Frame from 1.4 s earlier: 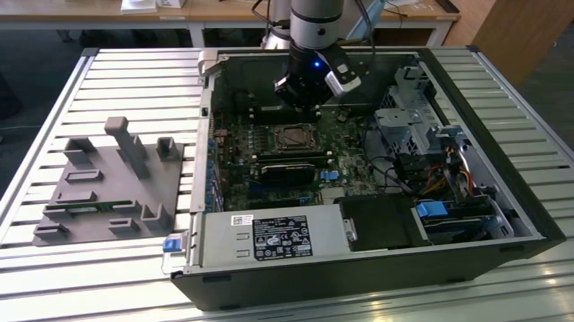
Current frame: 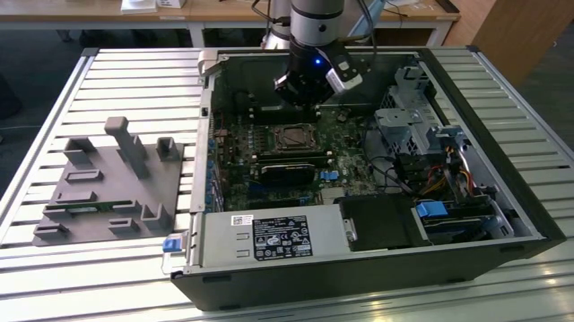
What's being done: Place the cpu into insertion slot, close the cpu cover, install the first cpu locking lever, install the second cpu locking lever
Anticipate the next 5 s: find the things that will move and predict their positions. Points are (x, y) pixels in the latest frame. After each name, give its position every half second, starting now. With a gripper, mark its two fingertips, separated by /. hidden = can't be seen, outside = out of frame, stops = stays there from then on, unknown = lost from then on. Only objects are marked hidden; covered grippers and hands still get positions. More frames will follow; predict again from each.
gripper: (308, 132)/(307, 132) (308, 135)/(308, 135) (309, 137)/(308, 137) (309, 138)/(309, 138) (310, 142)/(309, 142) (310, 144)/(310, 144) (311, 145)/(310, 145) (311, 144)/(311, 144) (311, 146)/(311, 146) (312, 150)/(312, 150) (312, 151)/(312, 151)

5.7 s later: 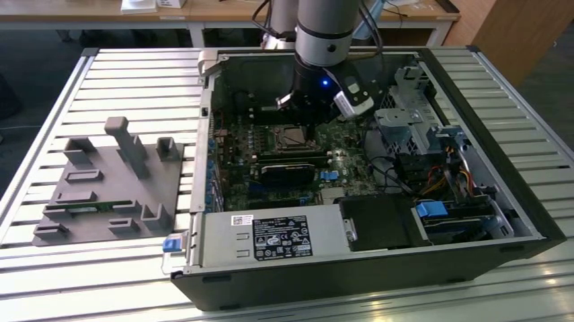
gripper: (313, 153)/(313, 153) (313, 154)/(313, 154) (313, 155)/(313, 155) (312, 155)/(312, 155) (312, 155)/(312, 155) (312, 156)/(312, 156) (312, 157)/(312, 157) (306, 158)/(306, 158) (301, 160)/(301, 160) stops

